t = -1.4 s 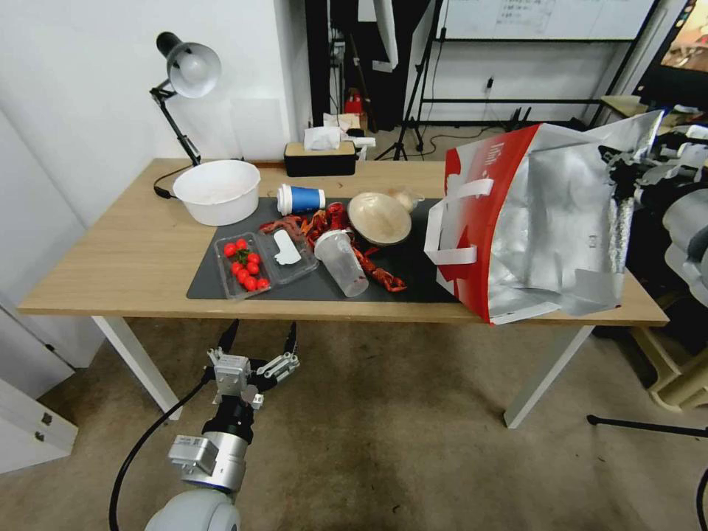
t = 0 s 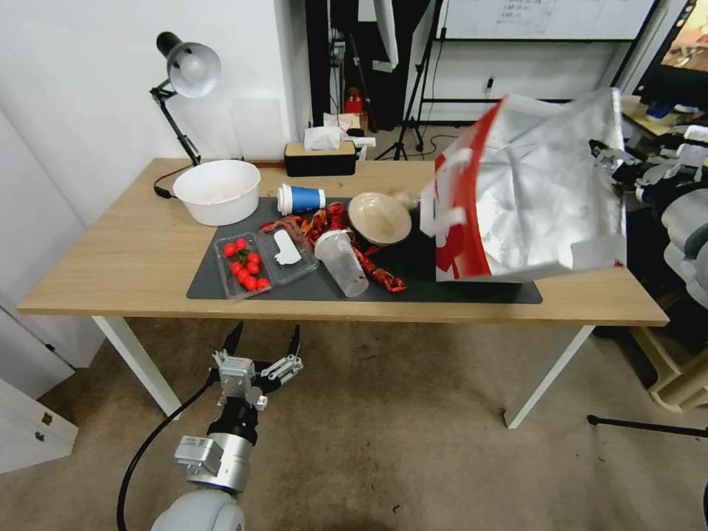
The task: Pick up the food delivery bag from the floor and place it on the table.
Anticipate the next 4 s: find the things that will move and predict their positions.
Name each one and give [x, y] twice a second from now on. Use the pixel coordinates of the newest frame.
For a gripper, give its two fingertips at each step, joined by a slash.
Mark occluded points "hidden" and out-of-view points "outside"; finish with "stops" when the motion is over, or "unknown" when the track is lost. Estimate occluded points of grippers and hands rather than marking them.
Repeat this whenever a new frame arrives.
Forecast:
red and white delivery bag: [527, 188] [504, 188] [490, 188] stops
robot's left gripper: [245, 323]/[300, 326] [247, 323]/[301, 327] [242, 323]/[296, 326] [229, 325]/[284, 327] stops
robot's right gripper: [627, 145]/[596, 139] [654, 109]/[590, 107] [609, 115]/[550, 121] [544, 202]/[486, 229] [561, 288]/[499, 301] [561, 323]/[500, 330] stops

